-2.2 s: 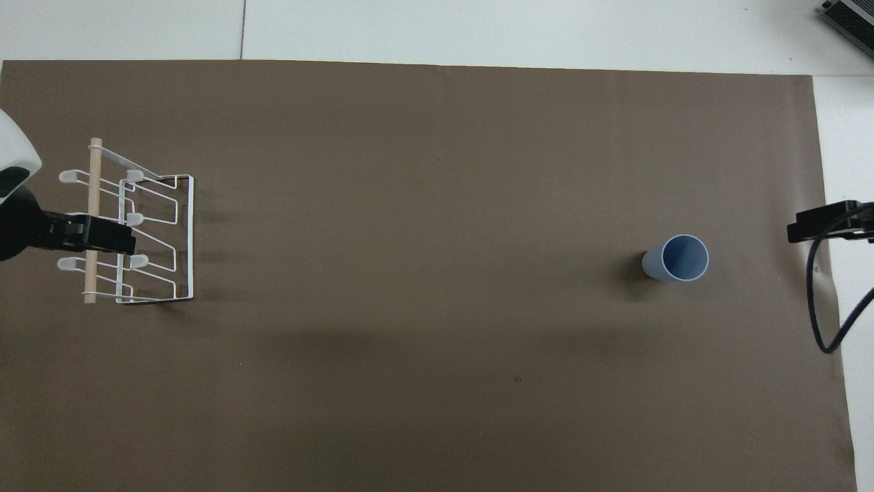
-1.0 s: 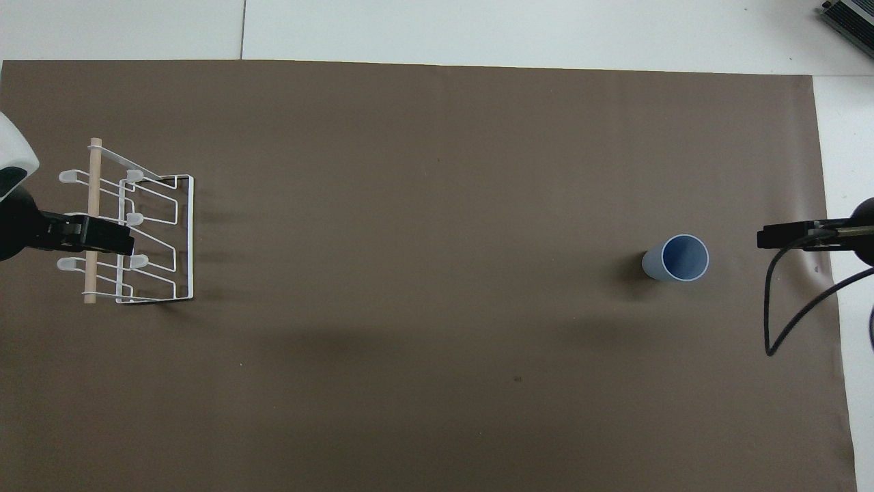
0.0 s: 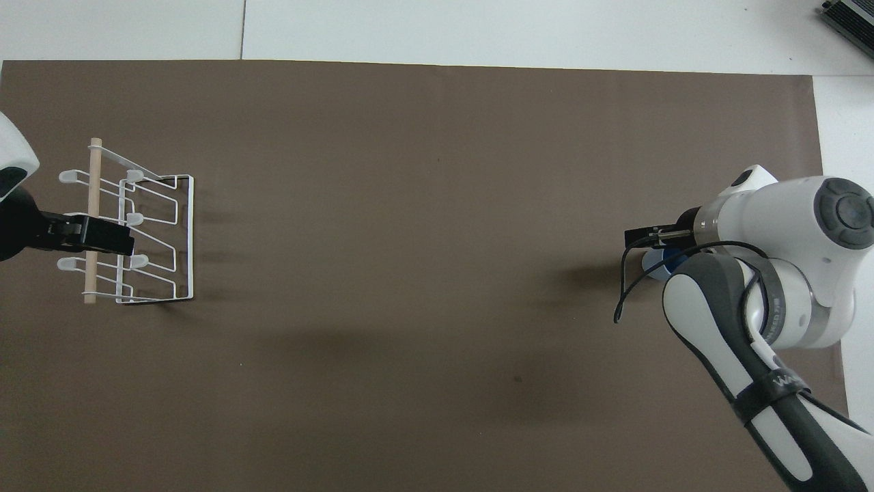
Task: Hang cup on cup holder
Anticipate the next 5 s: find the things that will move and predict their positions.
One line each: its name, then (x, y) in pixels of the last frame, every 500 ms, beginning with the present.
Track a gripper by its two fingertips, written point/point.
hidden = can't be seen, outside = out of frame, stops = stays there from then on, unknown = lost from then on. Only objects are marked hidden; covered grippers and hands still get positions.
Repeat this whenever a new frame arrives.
blue cup: (676, 258) (676, 258) (675, 258) (668, 254) (654, 248) (606, 232) (533, 218) (446, 227) (376, 238) (363, 247) (363, 247)
robot's left gripper: (122, 245)/(47, 241) (122, 245)/(47, 241) (122, 245)/(47, 241) (122, 245)/(47, 241) (122, 246)/(47, 242) (123, 241)/(47, 249) (172, 226)/(119, 281) (225, 197)/(208, 272) (271, 200)/(258, 273) (305, 193)/(294, 265) (326, 199)/(313, 270)
robot's right gripper: (679, 236)/(630, 238) (671, 254)/(623, 256) (657, 257)/(631, 258) (647, 256)/(643, 257) (639, 248)/(636, 248) (602, 236)/(599, 236) (532, 214)/(530, 214) (448, 223)/(447, 222) (379, 236)/(378, 236) (368, 247)/(366, 246) (368, 247)/(367, 246)

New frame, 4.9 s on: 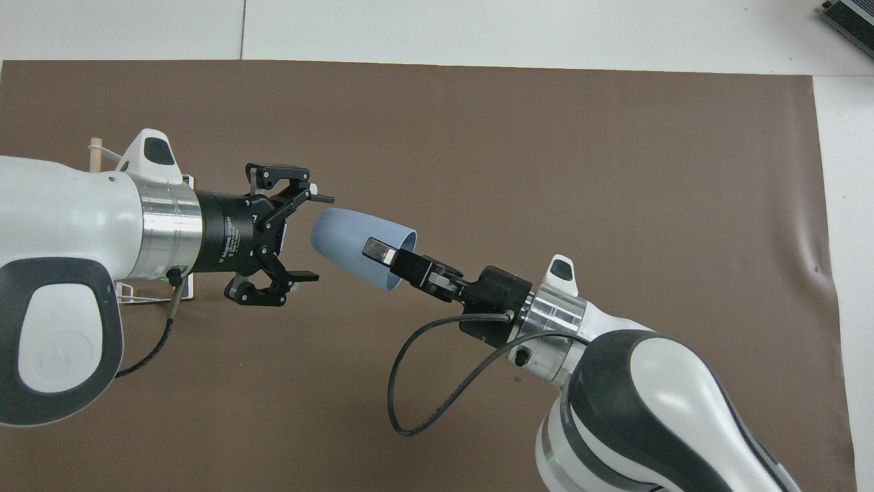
blue cup: (363, 247) (363, 247) (363, 247) (367, 246) (367, 246) (359, 245) (315, 238) (221, 211) (134, 166) (113, 153) (120, 152)
robot's left gripper: (324, 200)/(311, 270) (342, 196)/(328, 265) (344, 197)/(332, 261) (347, 204)/(337, 255) (347, 205)/(337, 256) (342, 203)/(332, 254) (297, 198)/(284, 247) (206, 169)/(184, 214) (111, 120)/(79, 160) (81, 97)/(43, 132) (99, 102)/(61, 133)
robot's right gripper: (368, 247)/(367, 246) (368, 247)/(367, 246) (369, 247)/(367, 246) (372, 244)/(371, 244) (373, 244)/(371, 243) (389, 250)/(369, 237) (400, 250)/(370, 243) (448, 210)/(400, 227) (494, 174)/(447, 211) (551, 185)/(509, 229) (638, 234)/(586, 265)

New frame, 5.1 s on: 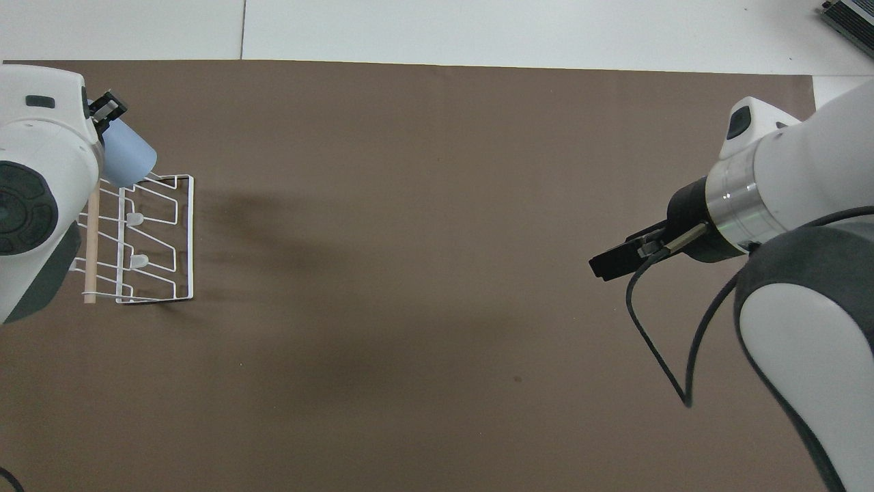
blue cup: (122, 152) (129, 164) (145, 176) (157, 183) stops
robot's left gripper: (100, 106)/(62, 136) (109, 121)/(71, 149) (111, 131)/(73, 158) (118, 127)/(65, 163) (135, 131)/(81, 163) (151, 143)/(94, 171) (127, 174)/(57, 191) (107, 229)/(30, 231) (106, 229)/(29, 226) (110, 232)/(33, 229) (108, 220)/(30, 217)
robot's right gripper: (652, 238)/(597, 265) (752, 229)/(685, 246) (815, 220)/(746, 227) (840, 221)/(772, 223) (829, 223)/(762, 226) (844, 223)/(776, 225) (842, 223)/(774, 225) stops

